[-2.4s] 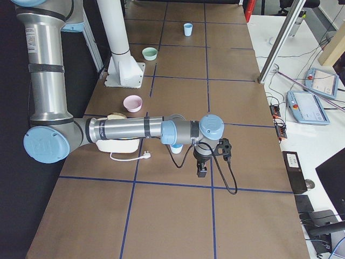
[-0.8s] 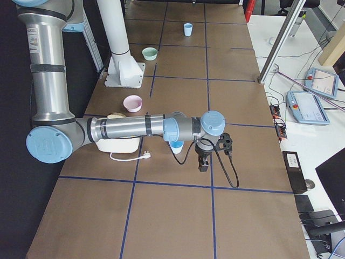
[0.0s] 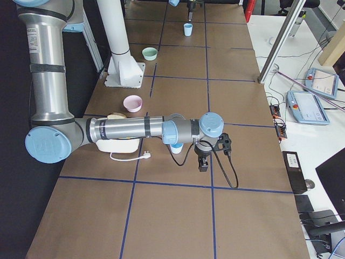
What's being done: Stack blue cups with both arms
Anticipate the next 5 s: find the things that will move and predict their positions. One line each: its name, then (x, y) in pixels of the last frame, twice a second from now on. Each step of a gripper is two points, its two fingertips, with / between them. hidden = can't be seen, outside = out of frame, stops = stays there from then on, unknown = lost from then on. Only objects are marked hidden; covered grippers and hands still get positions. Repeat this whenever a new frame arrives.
light blue cup: (188, 30) (188, 30) (192, 31) (193, 37) (188, 57) (184, 72) stops
robot's left gripper: (189, 19)/(189, 24) (187, 23)/(187, 27) (188, 27)/(188, 28) (194, 35)/(194, 35) (186, 59)/(186, 60) (183, 69)/(183, 69) (183, 69)/(183, 70) (183, 69)/(183, 70) (185, 60)/(185, 64) (185, 53)/(186, 58) (185, 53)/(187, 57)
robot's right gripper: (198, 150)/(201, 168) (198, 150)/(200, 168) (198, 150)/(200, 168) (198, 148)/(200, 166) (199, 146)/(202, 164) (199, 146)/(202, 164) (199, 146)/(202, 164) (198, 146)/(202, 163) (194, 144)/(196, 161) (186, 141)/(187, 157) (179, 141)/(180, 156)

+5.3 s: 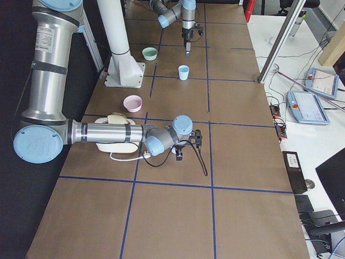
light blue cup: (176, 146) (177, 142) (178, 139) (189, 109) (191, 82) (188, 60) (187, 61) (185, 66) (184, 71) stops
robot's left gripper: (185, 52)/(187, 57) (187, 51)/(188, 56) (188, 46)/(190, 50) (192, 40)/(194, 43) (196, 36)/(198, 39) (198, 31)/(200, 34) (198, 30)/(200, 33) (198, 29)/(200, 33) (198, 29)/(199, 33) (198, 29)/(199, 33) (202, 20)/(201, 25)
robot's right gripper: (177, 141)/(178, 157) (175, 143)/(176, 157) (177, 146)/(177, 147) (190, 114)/(191, 114) (193, 76)/(193, 77) (187, 64)/(187, 64) (186, 64)/(186, 64) (185, 65)/(185, 65) (184, 66)/(184, 67) (187, 63)/(187, 71) (197, 87)/(199, 98)

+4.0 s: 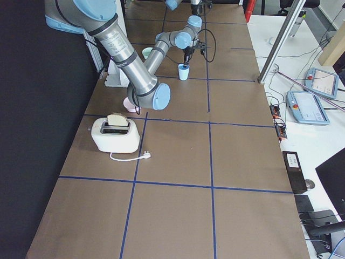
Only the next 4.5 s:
robot's left gripper: (198, 29)/(199, 33) (198, 29)/(199, 33) (202, 19)/(201, 24) (209, 3)/(207, 8) outside outside outside outside stops
robot's right gripper: (184, 66)/(184, 67) (188, 63)/(187, 72) (198, 89)/(200, 100) (203, 119)/(208, 133) (206, 139)/(211, 156) (206, 152)/(210, 170) (204, 154)/(209, 172) (202, 156)/(207, 173) stops

